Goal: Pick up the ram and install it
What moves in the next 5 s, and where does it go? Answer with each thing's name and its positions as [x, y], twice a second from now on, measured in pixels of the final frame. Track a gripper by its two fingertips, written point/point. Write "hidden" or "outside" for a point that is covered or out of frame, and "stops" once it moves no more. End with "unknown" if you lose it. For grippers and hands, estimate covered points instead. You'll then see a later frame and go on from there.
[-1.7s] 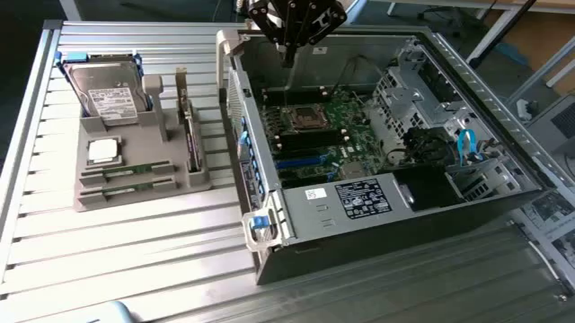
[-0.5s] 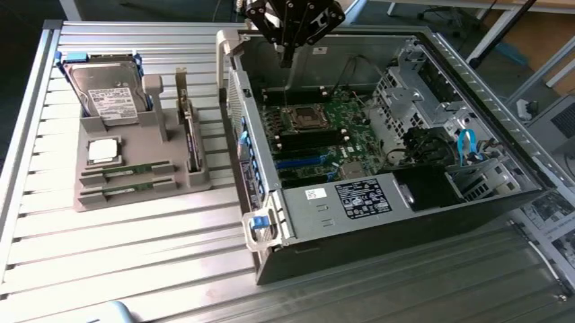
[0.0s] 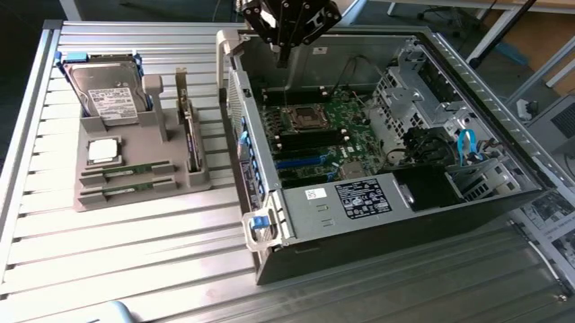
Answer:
gripper: [283, 64]/[282, 64] [279, 64]/[278, 64] [274, 64]/[273, 64] [271, 64]/[270, 64] [268, 65]/[268, 65] [266, 65]/[265, 65] [264, 65]/[263, 65] [262, 65]/[261, 65] [259, 65]/[259, 65] stops

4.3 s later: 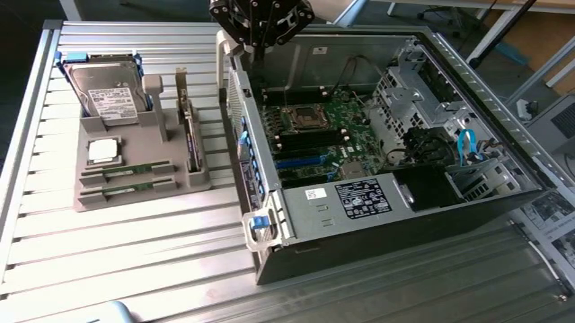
gripper: [259, 65]/[258, 65] [257, 65]/[256, 65] [255, 65]/[254, 65] [252, 65]/[252, 65] [249, 65]/[249, 65] [247, 65]/[246, 65] [244, 65]/[244, 65] [242, 65]/[242, 65] [241, 65]/[240, 65] stops

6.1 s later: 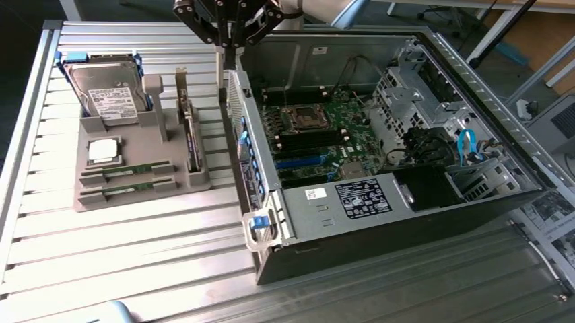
gripper: [232, 66]/[231, 66] [229, 66]/[229, 66] [226, 66]/[226, 66] [223, 66]/[223, 66] [220, 66]/[220, 66] [219, 67]/[218, 67] [217, 67]/[216, 67] [214, 67]/[213, 67] [208, 67]/[207, 67] [204, 67]/[204, 67] [200, 68]/[200, 68]

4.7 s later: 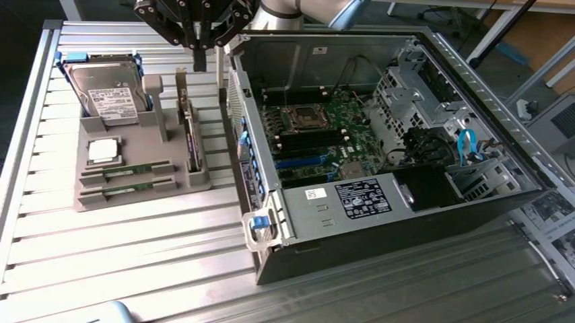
gripper: [203, 68]/[203, 68] [198, 68]/[198, 68] [195, 68]/[195, 68] [192, 68]/[191, 68] [189, 68]/[188, 68] [185, 68]/[185, 68] [181, 69]/[181, 69] [178, 69]/[178, 69] [175, 69]/[175, 69] [169, 69]/[169, 69] [165, 70]/[165, 70]

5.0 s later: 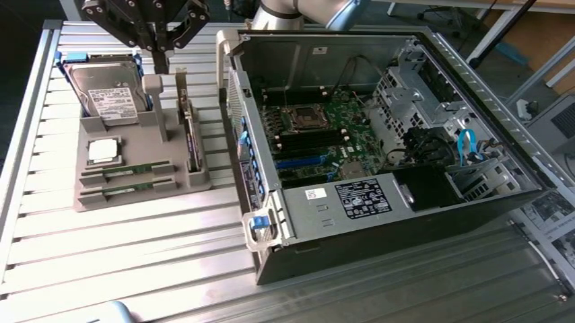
gripper: [165, 70]/[165, 70] [160, 70]/[160, 70] [156, 70]/[155, 70] [151, 70]/[151, 70] [146, 71]/[146, 71] [141, 71]/[140, 71] [137, 71]/[136, 71] [134, 72]/[134, 72] [134, 74]/[133, 74] stops

